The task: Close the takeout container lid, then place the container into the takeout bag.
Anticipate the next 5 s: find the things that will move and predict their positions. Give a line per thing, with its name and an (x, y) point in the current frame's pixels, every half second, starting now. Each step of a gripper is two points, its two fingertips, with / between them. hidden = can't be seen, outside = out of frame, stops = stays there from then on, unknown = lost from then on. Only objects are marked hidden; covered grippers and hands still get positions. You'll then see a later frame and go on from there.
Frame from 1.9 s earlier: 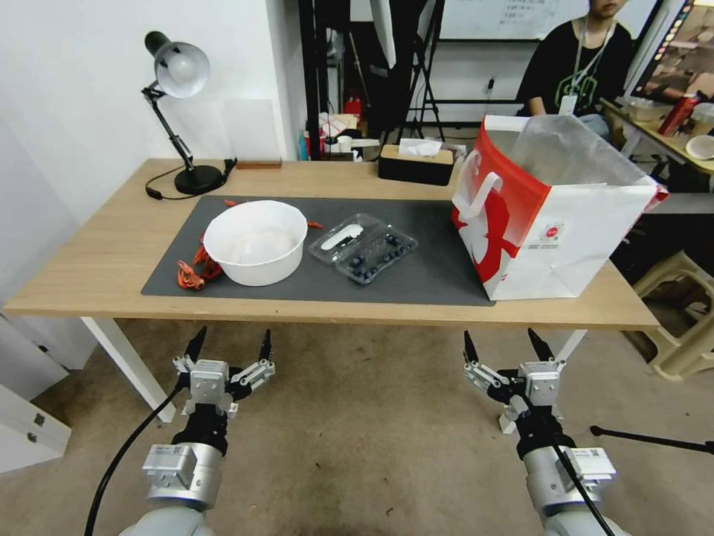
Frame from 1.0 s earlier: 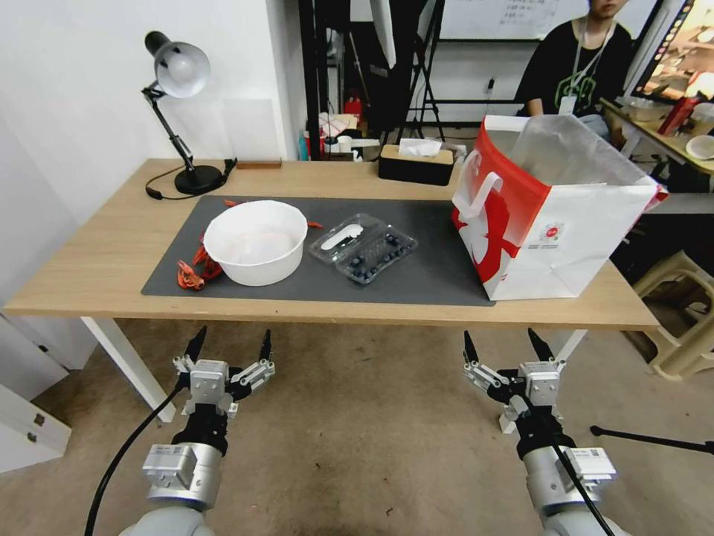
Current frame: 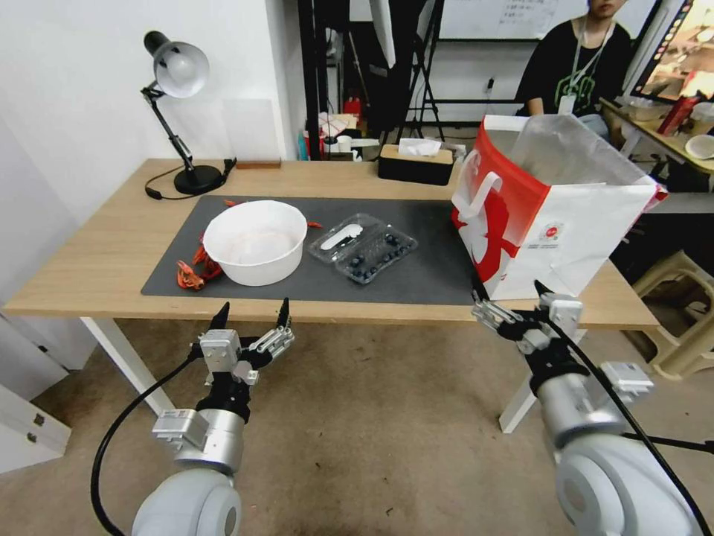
robot's left gripper: (232, 305)/(288, 300) (225, 308)/(281, 303) (221, 313)/(276, 307) stops
robot's right gripper: (536, 282)/(476, 278) (463, 278)/(413, 275) (421, 265)/(375, 263) (408, 267)/(363, 266) (410, 271)/(365, 270) (416, 275)/(372, 273) (436, 275)/(391, 273) (455, 276)/(410, 272) (457, 241)/(408, 238) (518, 264)/(448, 273) (520, 309)/(451, 312)

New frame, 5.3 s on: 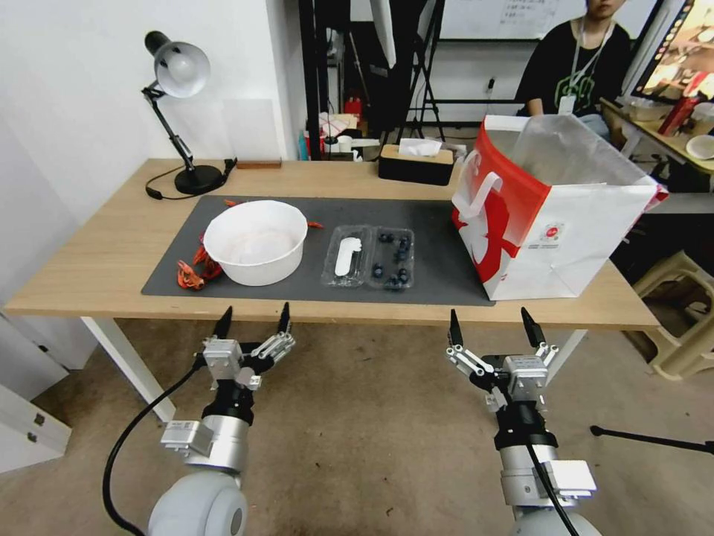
clear plastic container of blueberries: (368, 257) (368, 257) (368, 257) (368, 257) (369, 254) (372, 249) (381, 248) (390, 249) stops
robot's left gripper: (236, 308)/(289, 304) (316, 303)/(345, 282) (361, 293)/(377, 256) (358, 289)/(373, 253) (343, 278)/(370, 254) (342, 260)/(377, 246) (356, 244)/(390, 227) (378, 242)/(407, 216) (394, 258)/(414, 230) (403, 262)/(411, 251) (402, 266)/(402, 266)
robot's right gripper: (520, 310)/(453, 312) (521, 315)/(454, 316) (533, 316)/(466, 316) (540, 312)/(472, 311) (540, 312)/(472, 310) (539, 313)/(471, 312) (543, 313)/(475, 311) (548, 313)/(479, 310) (554, 300)/(486, 295) (549, 281)/(489, 271) (491, 275)/(449, 259)

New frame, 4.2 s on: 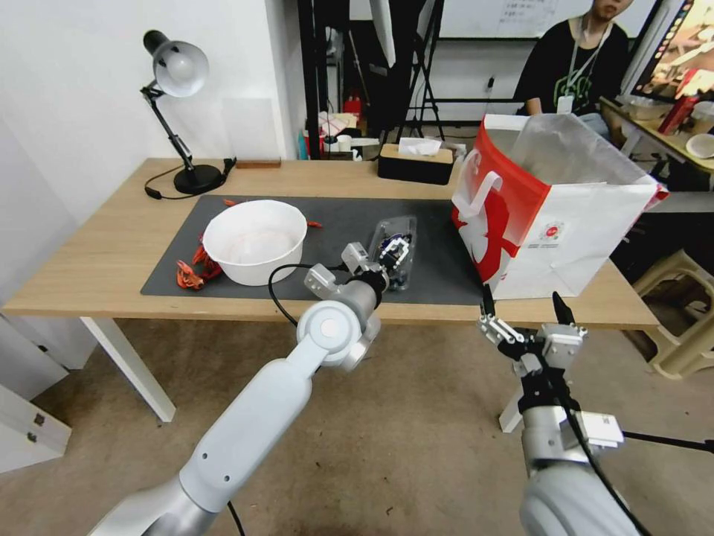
clear plastic container of blueberries: (392, 252) (392, 253) (392, 253) (392, 254) (393, 254) (394, 254) (393, 254) (392, 254) (391, 252) (393, 244) (395, 236)
robot's left gripper: (397, 260)/(412, 238) (403, 263)/(406, 259) (402, 267)/(402, 267) (401, 269)/(401, 269) (402, 268)/(402, 268) (400, 267)/(400, 267) (385, 260)/(386, 260) (330, 253)/(349, 252) (262, 275)/(309, 277) (227, 313)/(278, 312) (218, 321)/(270, 321)
robot's right gripper: (553, 293)/(488, 286) (533, 281)/(480, 269) (472, 268)/(434, 250) (438, 264)/(404, 246) (428, 262)/(400, 247) (410, 261)/(401, 256) (404, 258)/(404, 258) (404, 256)/(404, 256) (403, 253)/(403, 253) (403, 250)/(403, 250) (409, 226)/(409, 226)

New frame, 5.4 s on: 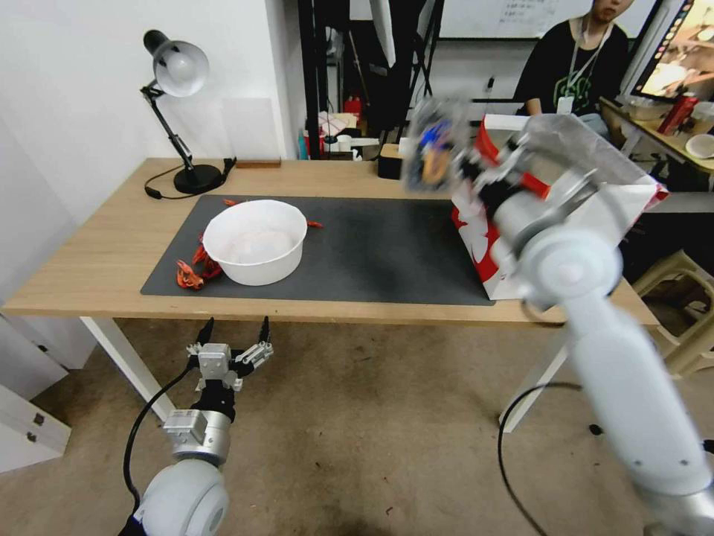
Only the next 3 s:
robot's right gripper: (464, 131)/(463, 130) (603, 86)/(603, 86) (613, 112)/(588, 99) (564, 95)/(520, 82) (507, 194)/(447, 215) (523, 279)/(460, 289) (517, 313)/(457, 317)

